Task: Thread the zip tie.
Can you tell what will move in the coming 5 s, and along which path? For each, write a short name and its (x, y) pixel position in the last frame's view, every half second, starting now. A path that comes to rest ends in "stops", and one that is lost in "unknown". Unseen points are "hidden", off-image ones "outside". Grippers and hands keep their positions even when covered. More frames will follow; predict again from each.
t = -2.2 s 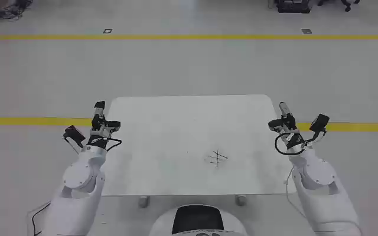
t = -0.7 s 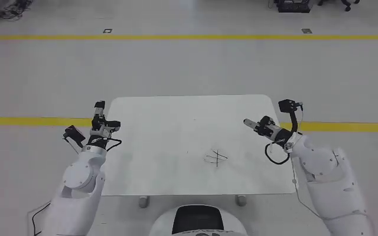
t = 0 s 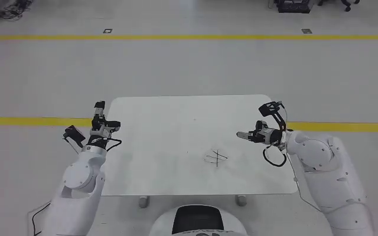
robot's right gripper: (249, 131) (231, 135) (228, 136) (223, 141) (219, 145) (218, 147) (216, 152) (216, 153) (215, 155) (215, 156) (215, 158)

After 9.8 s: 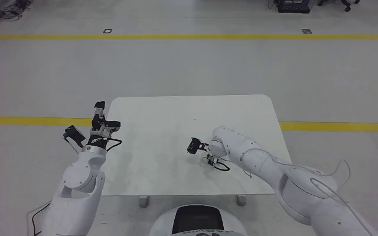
black zip tie: (212, 160) (211, 158) (213, 155) (210, 152) (207, 155) (208, 156) (211, 158) (222, 157) (225, 159) (222, 154) (220, 143)
robot's right gripper: (211, 160) (211, 156) (213, 153) (211, 150) (209, 153) (211, 157) (214, 158) (226, 152) (227, 156) (223, 148) (222, 141)

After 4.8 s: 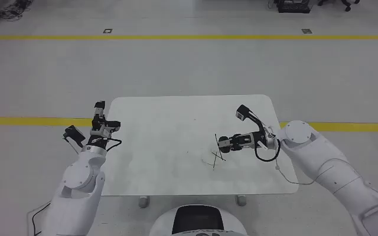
black zip tie: (219, 147) (221, 138) (220, 137) (219, 137) (219, 134) (220, 131) (218, 129) (215, 129) (213, 128) (213, 126) (213, 124)
robot's left gripper: (108, 115) (141, 125) (155, 127) (167, 130) (176, 131) (184, 130) (193, 130) (201, 135) (201, 134) stops
robot's right gripper: (223, 144) (225, 136) (224, 136) (223, 137) (224, 133) (224, 129) (222, 127) (219, 128) (217, 127) (217, 125) (217, 124)

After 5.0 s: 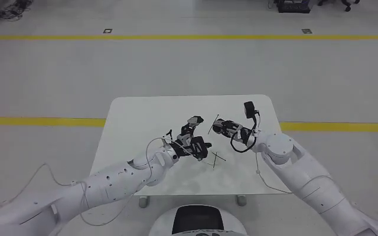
black zip tie: (213, 124) (212, 125) (211, 125) (211, 126) (210, 126) (210, 126) (207, 125) (205, 128) (203, 133) (207, 135) (211, 137)
robot's right gripper: (217, 124) (216, 124) (216, 125) (215, 125) (215, 125) (214, 126) (215, 126) (224, 127) (231, 128) (233, 131) (238, 136)

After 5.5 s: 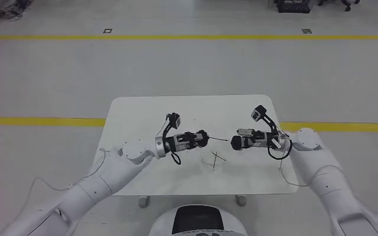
robot's right gripper: (237, 138) (234, 136) (231, 136) (232, 136) (231, 136) (231, 137) (231, 137) (231, 136) (231, 136) (228, 138) (225, 141)

